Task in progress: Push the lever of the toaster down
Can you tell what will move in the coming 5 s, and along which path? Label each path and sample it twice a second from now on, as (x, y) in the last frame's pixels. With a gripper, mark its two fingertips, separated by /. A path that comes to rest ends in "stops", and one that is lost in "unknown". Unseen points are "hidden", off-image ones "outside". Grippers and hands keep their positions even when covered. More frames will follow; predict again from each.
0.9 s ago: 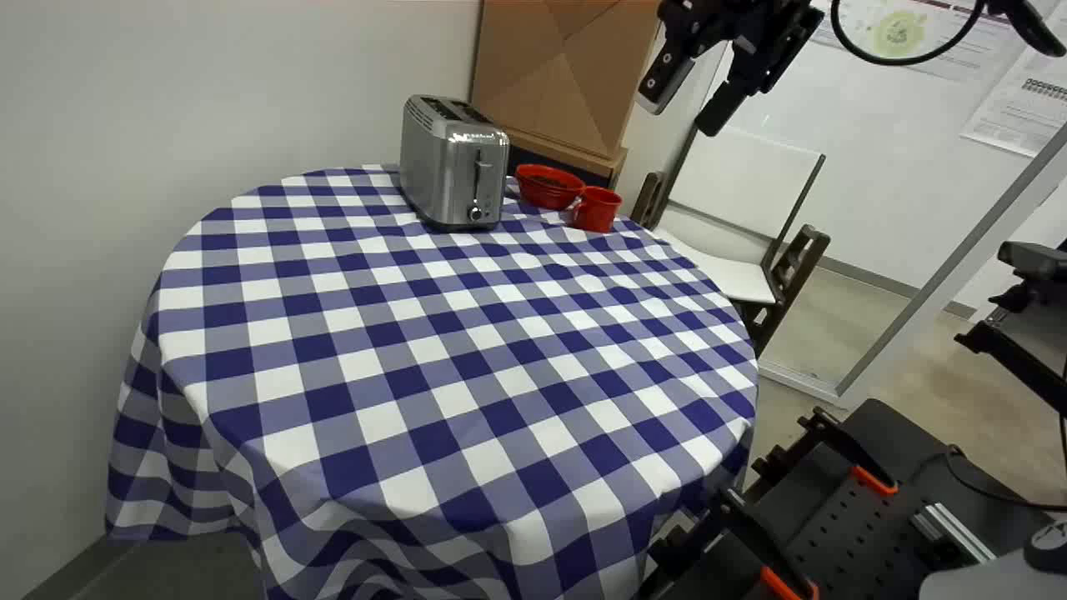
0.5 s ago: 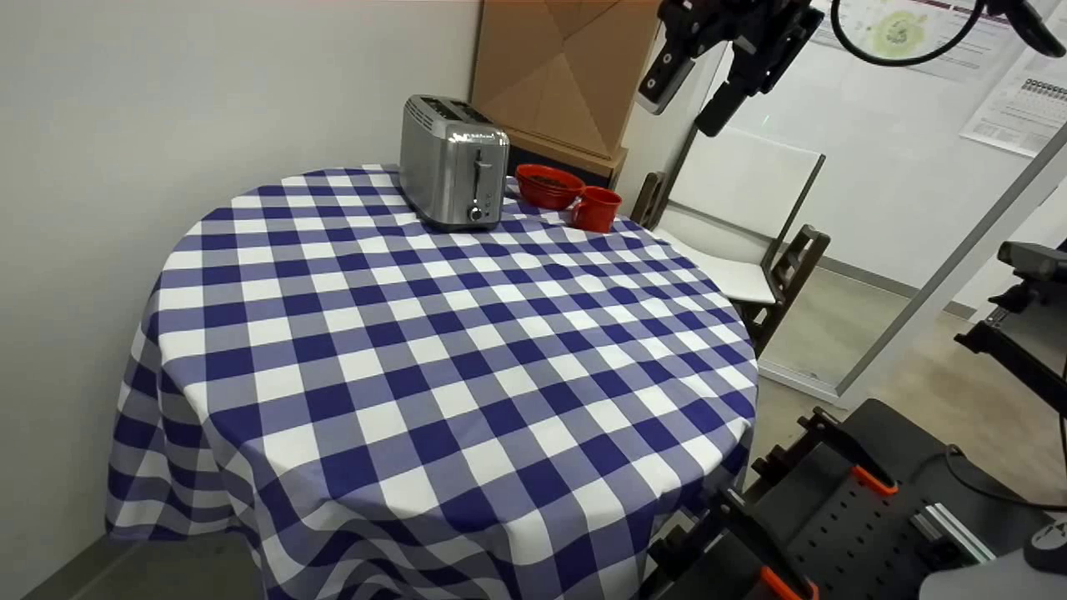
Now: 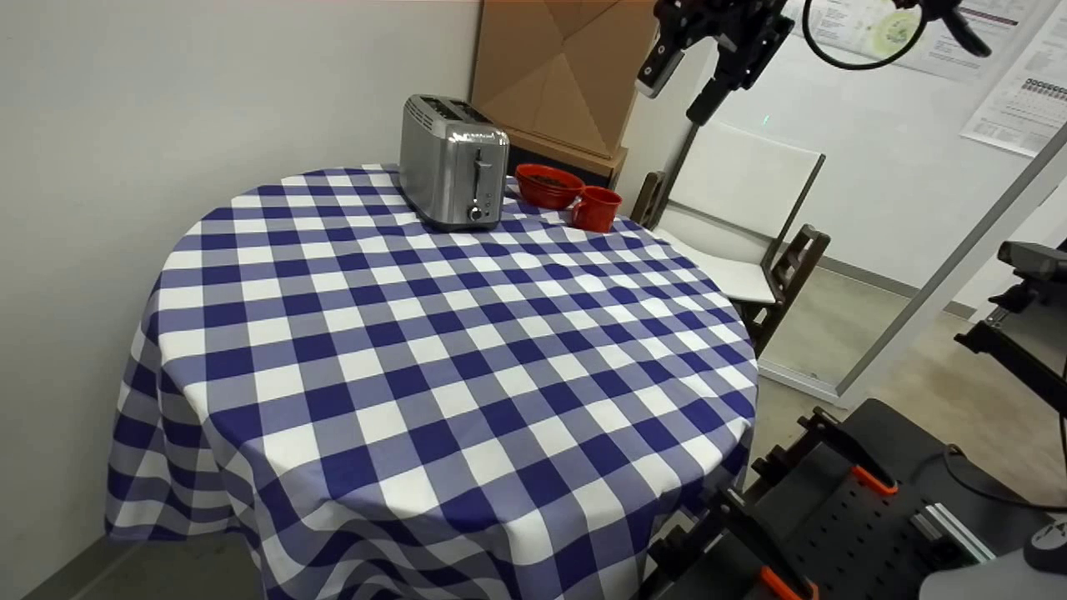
black toaster lever: (483, 163) (483, 163) (483, 163) (483, 163) (483, 163) (483, 163) (483, 165) (481, 178) (478, 198) stops
gripper: (691, 121)/(645, 97) (655, 94)/(616, 74) (592, 83)/(552, 69) (544, 106)/(508, 97) (506, 123)/(492, 122) (489, 137)/(489, 137) (487, 147)/(486, 147) (478, 175)/(478, 175) (476, 197)/(476, 197) (476, 196)/(476, 196) (484, 174)/(483, 174)

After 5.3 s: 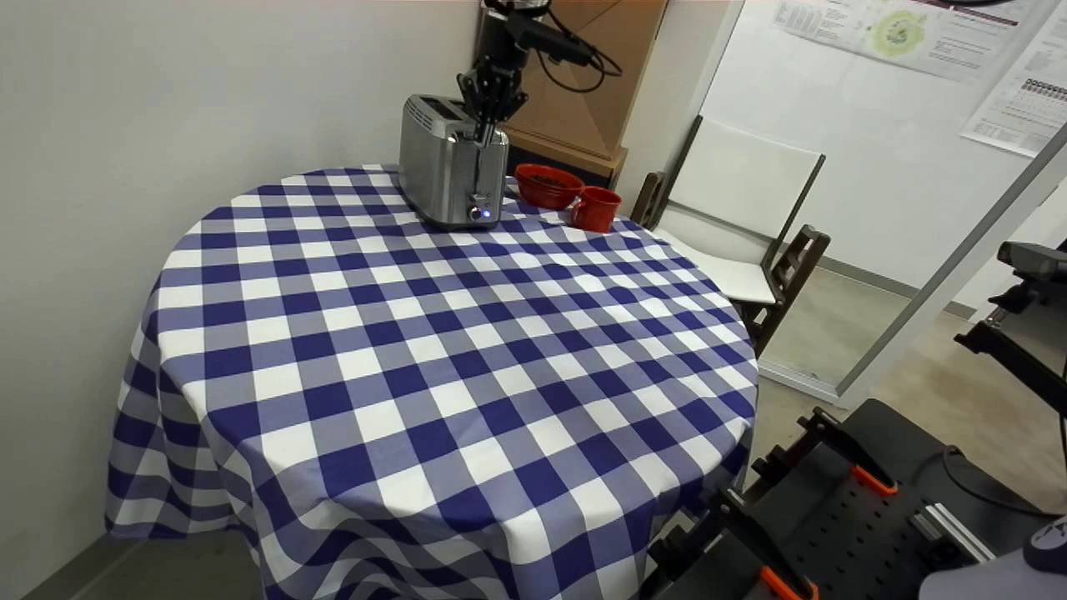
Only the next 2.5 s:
gripper: (483, 148)/(482, 148) (475, 136)/(475, 136) (487, 148)/(487, 148) (527, 157)/(522, 157) (607, 180)/(575, 183) (672, 159)/(623, 159)

